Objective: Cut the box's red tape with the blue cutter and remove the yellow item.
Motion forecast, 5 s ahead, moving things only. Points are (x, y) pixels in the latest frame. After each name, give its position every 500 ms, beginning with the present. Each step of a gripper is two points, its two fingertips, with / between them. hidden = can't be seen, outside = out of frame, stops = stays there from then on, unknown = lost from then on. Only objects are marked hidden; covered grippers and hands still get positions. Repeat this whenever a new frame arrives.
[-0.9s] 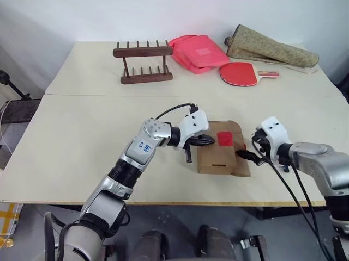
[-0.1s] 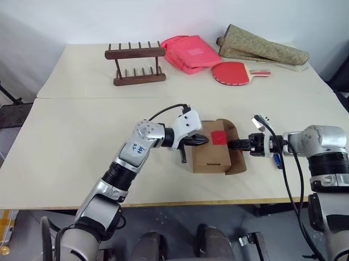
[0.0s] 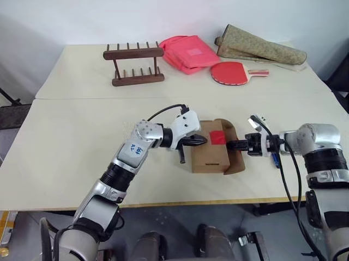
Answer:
brown cardboard box with red tape: (217, 147) (235, 139) (252, 131) (247, 135) (248, 135) (253, 134) (246, 141) (240, 148) (238, 151) (242, 153) (245, 154)
yellow plush toy: hidden hidden hidden hidden hidden (226, 140) (220, 143) (215, 149) (213, 154) hidden hidden
left gripper: (207, 141)/(206, 139) (219, 144)/(217, 142) (231, 147)/(228, 145) (219, 148)/(216, 147) (230, 138)/(227, 136) (226, 137)/(224, 135) (205, 146)/(204, 144) (180, 151)/(177, 145) (150, 159)/(145, 143) (136, 172)/(130, 153) (193, 149)/(192, 133)
right gripper: (226, 145)/(227, 144) (240, 134)/(242, 132) (255, 122)/(256, 120) (246, 127)/(248, 125) (248, 129)/(249, 127) (257, 128)/(258, 126) (260, 137)/(262, 135) (258, 142)/(263, 137) (262, 141)/(272, 128) (248, 156)/(254, 130) (265, 153)/(267, 146)

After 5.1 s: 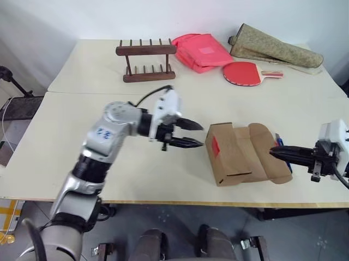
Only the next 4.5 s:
brown cardboard box with red tape: (246, 154) (246, 154) (248, 146) (248, 145) (250, 144) (252, 145) (252, 144) (252, 146) (252, 153) (251, 154)
yellow plush toy: hidden hidden (218, 151) (214, 151) (215, 152) (218, 151) (218, 149) (226, 138) (140, 119) (107, 119)
left gripper: (204, 144)/(204, 129) (233, 144)/(232, 141) (196, 152)/(195, 150) (191, 155)/(190, 150) (161, 153)/(159, 137) (175, 145)/(175, 122) (204, 150)/(205, 133) (229, 138)/(228, 129) (143, 117)/(138, 114) (112, 118)/(95, 109)
right gripper: (269, 153)/(270, 149) (284, 160)/(284, 158) (280, 159)/(280, 157) (271, 162)/(275, 150) (281, 170)/(289, 142) (287, 172)/(299, 137) (277, 174)/(292, 141) (268, 173)/(282, 140) (229, 154)/(243, 126) (219, 142)/(236, 118)

